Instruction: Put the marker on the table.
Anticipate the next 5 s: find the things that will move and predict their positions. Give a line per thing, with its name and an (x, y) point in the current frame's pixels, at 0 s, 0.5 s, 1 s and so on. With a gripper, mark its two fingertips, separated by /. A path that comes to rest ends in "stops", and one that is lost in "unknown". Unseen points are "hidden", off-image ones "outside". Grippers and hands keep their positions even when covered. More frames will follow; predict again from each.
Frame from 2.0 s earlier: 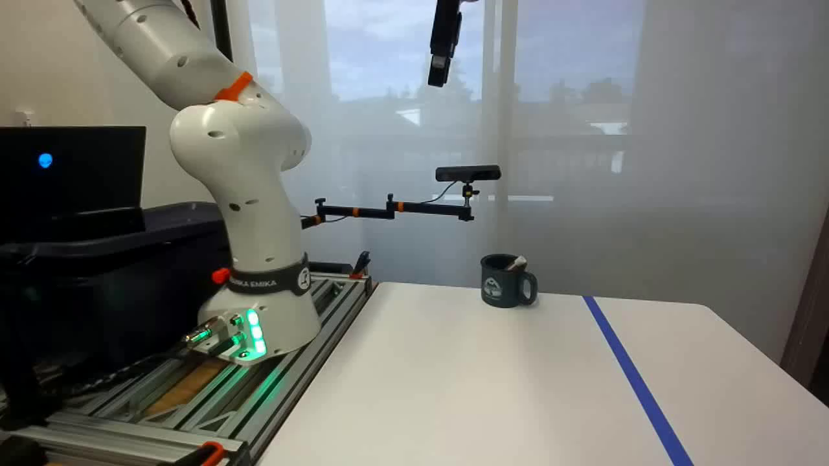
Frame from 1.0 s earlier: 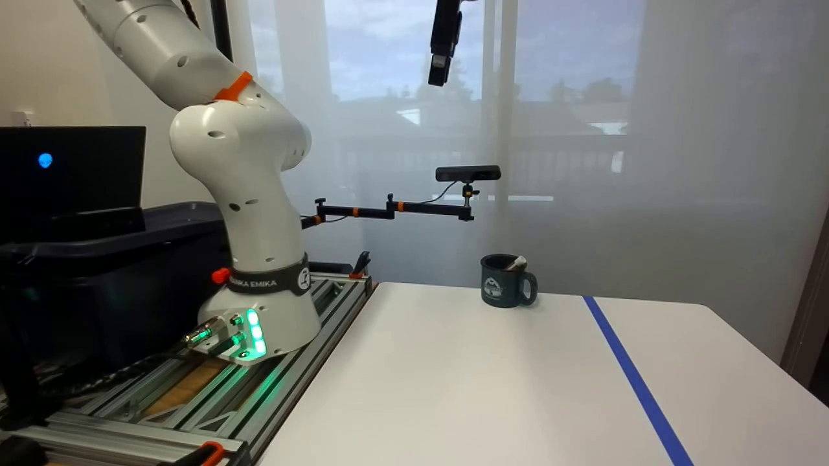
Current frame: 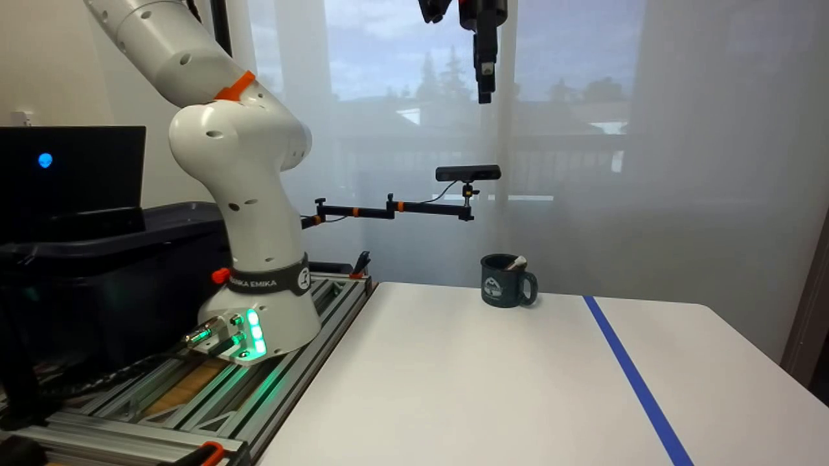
gripper: (489, 92)/(486, 103) (496, 109)/(496, 118) (498, 163)/(496, 164) (495, 188)/(493, 186) (499, 209)/(494, 204) (510, 227)/(502, 218) (513, 235)/(508, 224) (512, 242)/(509, 233) (517, 244)/(515, 237) (519, 252)/(516, 245) (526, 257)/(522, 250)

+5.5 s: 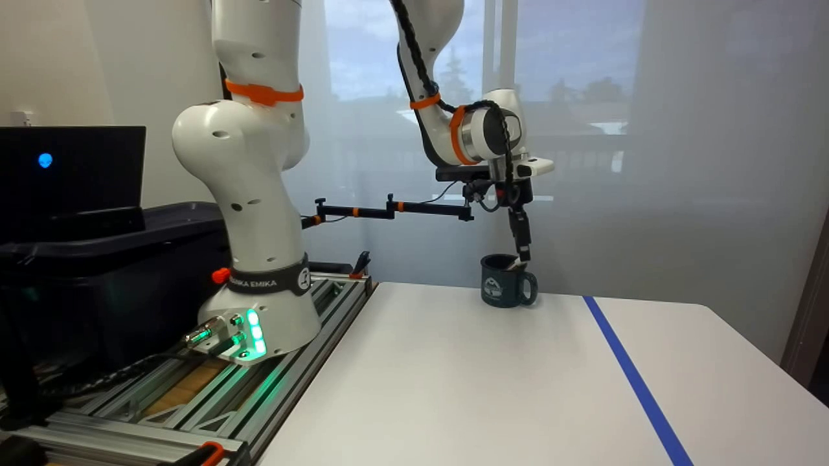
red and white marker: (506, 277) (506, 277) (506, 277) (506, 276) (506, 258) (509, 241) (504, 243) (491, 275) (489, 308) (498, 332) (510, 342)
gripper: (527, 259)/(523, 252) (525, 260)/(523, 254) (524, 261)/(523, 257) (524, 261)/(523, 258) (521, 247)/(521, 244) (525, 220)/(525, 217) (520, 222)/(523, 219) (502, 266)/(508, 262) (506, 313)/(512, 307) (522, 341)/(526, 335) (541, 350)/(543, 343)

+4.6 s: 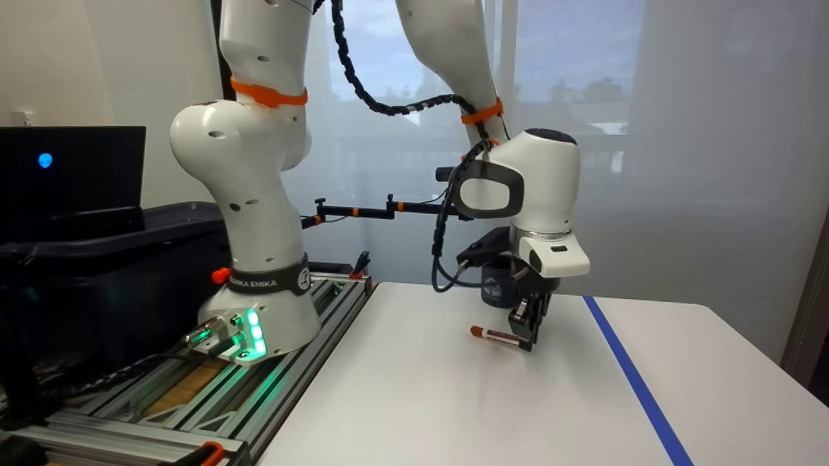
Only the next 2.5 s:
red and white marker: (500, 337) (511, 342) stops
gripper: (525, 347)/(529, 340) (545, 349)/(548, 340) (557, 324)/(554, 303) (532, 267)/(531, 249) (518, 239)/(522, 222) (517, 239)/(521, 223)

